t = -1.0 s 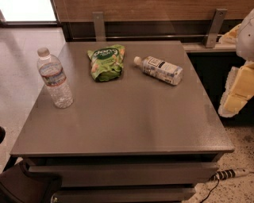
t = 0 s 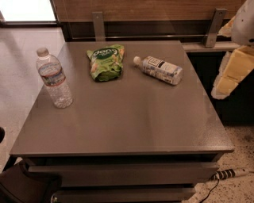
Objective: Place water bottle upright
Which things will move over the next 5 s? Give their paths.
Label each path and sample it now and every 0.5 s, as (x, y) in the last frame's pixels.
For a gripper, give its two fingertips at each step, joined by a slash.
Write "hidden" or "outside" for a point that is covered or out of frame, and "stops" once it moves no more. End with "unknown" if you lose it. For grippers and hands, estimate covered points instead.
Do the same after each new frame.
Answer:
robot gripper with yellow fingers: (217, 96)/(220, 33) (197, 67)/(211, 20) (180, 56)/(196, 20) (164, 55)/(181, 25) (150, 65)/(166, 36) (145, 70)/(161, 44) (146, 76)/(161, 50) (148, 80)/(161, 56) (151, 80)/(160, 62) (152, 79)/(159, 64) (152, 79)/(159, 65)

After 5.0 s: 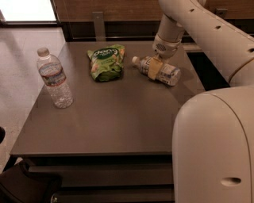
clear water bottle with blue and white label: (157, 71) (163, 68) (174, 62) (184, 52) (188, 38) (180, 34) (174, 35) (168, 39) (163, 44) (160, 48) (160, 51)
robot gripper with yellow fingers: (152, 79)/(159, 65) (156, 76)/(163, 63) (166, 70)/(173, 57) (176, 61)/(181, 47) (178, 48)/(183, 35) (172, 45)/(177, 32) (167, 47)/(171, 33) (161, 51)/(165, 38) (156, 56)/(160, 42) (152, 59)/(157, 46) (152, 61)/(157, 49)

